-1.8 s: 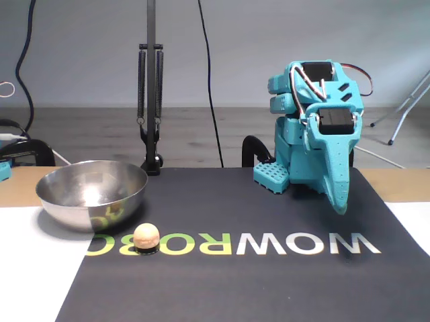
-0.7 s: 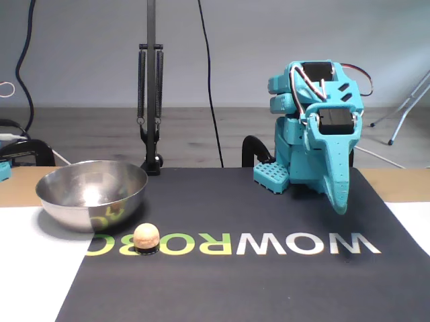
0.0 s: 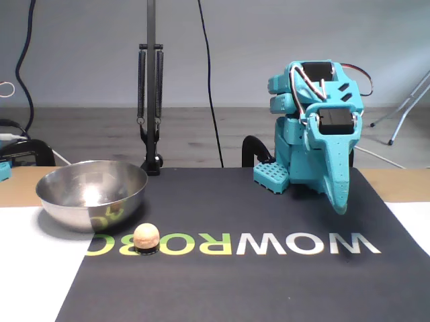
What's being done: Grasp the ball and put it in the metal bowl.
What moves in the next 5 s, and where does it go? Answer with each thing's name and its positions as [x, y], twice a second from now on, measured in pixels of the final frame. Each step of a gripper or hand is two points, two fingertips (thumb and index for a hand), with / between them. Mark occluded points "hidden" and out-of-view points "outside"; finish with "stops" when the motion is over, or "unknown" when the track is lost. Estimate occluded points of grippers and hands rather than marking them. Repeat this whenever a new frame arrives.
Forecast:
operator's hand: outside [1, 59]/[5, 64] [1, 81]/[3, 75] [1, 82]/[3, 73] [1, 77]/[3, 69] outside outside outside outside outside outside
gripper: [342, 207]/[342, 207] [342, 207]/[342, 207] [342, 207]/[342, 207] [342, 207]/[342, 207] [342, 207]/[342, 207] [338, 190]/[338, 190] [324, 168]/[324, 168] [307, 149]/[307, 149] [291, 161]/[291, 161] [269, 173]/[269, 173] [252, 173]/[252, 173]

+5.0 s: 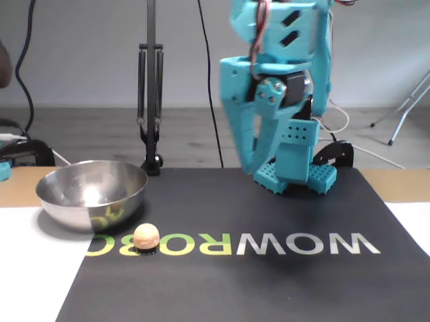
gripper: [252, 173]/[252, 173] [239, 182]/[239, 182] [215, 178]/[215, 178] [192, 172]/[192, 172] [168, 187]/[168, 187] [158, 194]/[158, 194] [146, 204]/[160, 209] [142, 208]/[156, 214] [142, 208]/[156, 214] [143, 209]/[173, 222] [141, 223]/[171, 237]

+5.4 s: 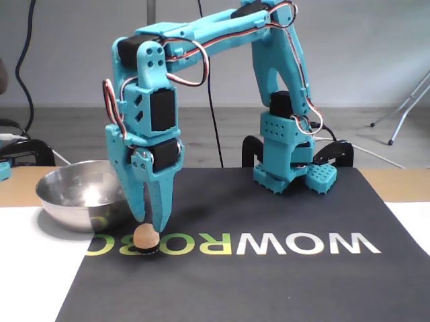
tan ball with black base: [146, 239] [146, 239] [147, 240] [148, 240] [148, 240] [148, 241] [148, 241] [148, 241] [148, 241] [148, 239] [154, 227]
gripper: [141, 224]/[172, 237] [143, 228]/[174, 242] [143, 227]/[184, 245] [140, 226]/[178, 244] [141, 228]/[179, 246] [134, 238]/[172, 257] [134, 238]/[173, 257] [136, 239]/[175, 259] [136, 240]/[175, 259] [136, 241]/[167, 256] [145, 233]/[176, 247]

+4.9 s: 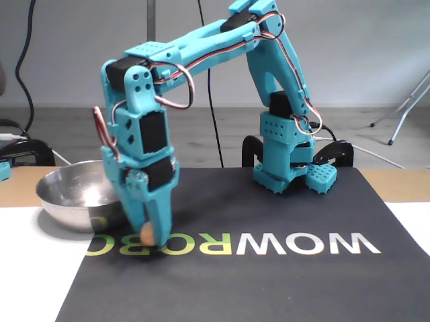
tan ball with black base: [153, 236] [159, 191] [161, 162] [146, 145] [135, 141] [119, 147] [93, 155] [84, 162] [84, 168] [81, 181] [78, 200]
gripper: [140, 239]/[171, 254] [148, 193]/[180, 205] [152, 158]/[181, 170] [133, 143]/[150, 156] [129, 145]/[140, 158] [114, 145]/[103, 157] [95, 156]/[63, 163] [87, 166]/[49, 172] [88, 168]/[50, 174] [88, 169]/[51, 176] [88, 167]/[34, 176]

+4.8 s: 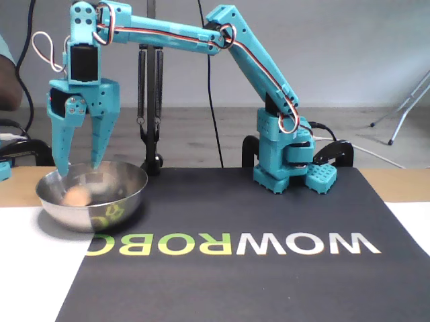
gripper: [88, 167]/[36, 176] [88, 167]/[34, 176] [88, 167]/[34, 176] [88, 167]/[87, 168] [88, 167]/[88, 167] [95, 166]/[95, 166] [130, 168]/[130, 168] [198, 162]/[198, 162] [278, 163]/[278, 163] [334, 169]/[334, 169] [344, 199]/[344, 199]

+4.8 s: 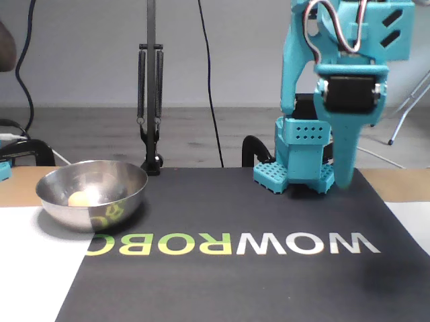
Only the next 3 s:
operator's hand: outside outside [8, 40]/[1, 48] [11, 56]/[2, 66] [14, 72]/[2, 85] [21, 94]/[9, 105] [30, 126]/[19, 133]
gripper: [345, 187]/[345, 187] [343, 202]/[343, 202] [340, 191]/[340, 191] [335, 199]/[335, 199] [331, 201]/[331, 201] [328, 208]/[328, 208] [328, 208]/[328, 208]

